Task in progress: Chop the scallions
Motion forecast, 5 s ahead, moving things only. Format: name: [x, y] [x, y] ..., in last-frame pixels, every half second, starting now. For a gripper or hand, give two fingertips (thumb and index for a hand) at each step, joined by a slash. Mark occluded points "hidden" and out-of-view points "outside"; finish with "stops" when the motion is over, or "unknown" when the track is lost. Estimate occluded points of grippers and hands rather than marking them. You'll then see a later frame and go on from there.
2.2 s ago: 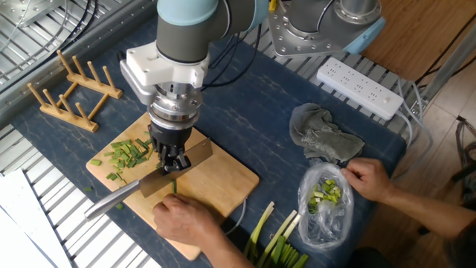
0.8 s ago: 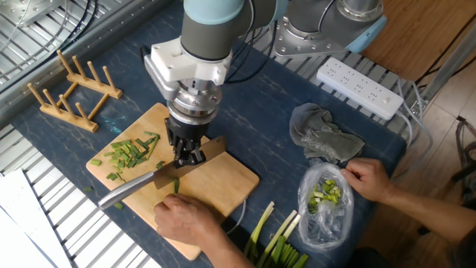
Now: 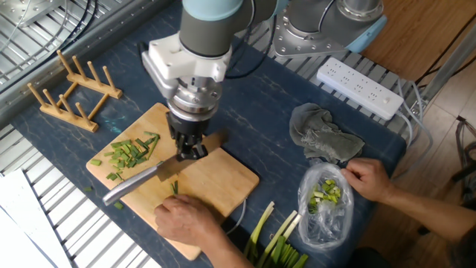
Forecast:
steel kitchen knife: [172, 165] [143, 166] [124, 178] [118, 190] [119, 195] [124, 197] [126, 199] [128, 199] [129, 198] [133, 196] [137, 194]
gripper: [183, 158]/[183, 157] [160, 156]/[159, 155] [136, 166]/[136, 166] [131, 180]/[131, 179] [129, 188]/[129, 187] [135, 191]/[135, 190] [137, 193]/[137, 192] [138, 193]/[138, 192] [141, 192]/[141, 192] [144, 191]/[144, 190] [147, 189]/[147, 188]

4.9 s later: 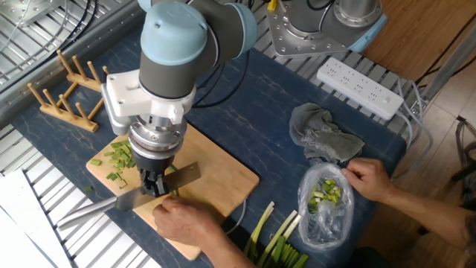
steel kitchen knife: [135, 195] [143, 191] [150, 188] [155, 185] [161, 182] [167, 179] [166, 177] [159, 174] [135, 176] [113, 181] [93, 176]
hand on the left: [177, 197]/[167, 199] [177, 197]/[167, 199] [177, 197]/[167, 199] [177, 197]/[167, 199] [177, 197]/[167, 199] [177, 197]/[167, 199] [177, 197]/[167, 199] [177, 197]/[167, 198] [180, 198]/[169, 201] [185, 203]/[174, 206] [217, 216]/[206, 219]
gripper: [146, 189]/[146, 189] [152, 186]/[152, 186] [160, 182]/[160, 181] [166, 178]/[166, 178] [173, 175]/[172, 175] [180, 173]/[179, 172] [179, 171]/[178, 170] [174, 168]/[174, 168] [148, 168]/[148, 167] [124, 173]/[124, 172] [115, 170]/[115, 170]

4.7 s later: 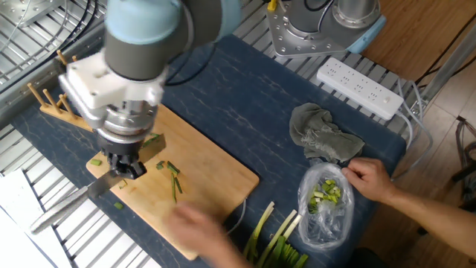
steel kitchen knife: [104, 182] [86, 171] [67, 159] [54, 147] [49, 123] [57, 106] [67, 98] [69, 100] [72, 102] [77, 108] [80, 111]
hand on the left: [187, 205]/[176, 208] [238, 224]/[226, 226] [289, 243]/[276, 244] [319, 254]/[306, 254] stops
gripper: [117, 172]/[116, 171] [110, 163]/[110, 163] [81, 147]/[80, 146] [68, 122]/[67, 122] [63, 96]/[62, 95] [72, 82]/[71, 82] [82, 79]/[81, 79] [82, 83]/[81, 83] [84, 88]/[83, 88] [89, 95]/[86, 94] [93, 100]/[85, 97]

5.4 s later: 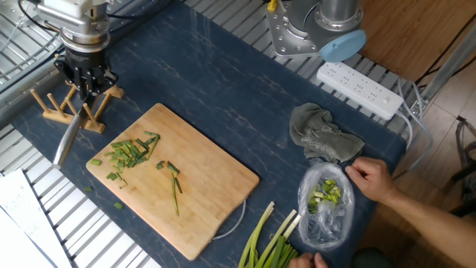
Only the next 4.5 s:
steel kitchen knife: [82, 113] [87, 117] [91, 118] stops
wooden peg rack: [80, 97] [83, 98] [87, 96] [89, 95] [90, 96] stops
gripper: [95, 101]/[85, 98] [100, 104]/[91, 101] [108, 107]/[98, 104] [114, 109]/[102, 105] [119, 109]/[104, 106] [118, 103]/[101, 100] [120, 94]/[102, 91] [117, 86]/[116, 86] [136, 99]/[120, 91] [133, 100]/[128, 97]

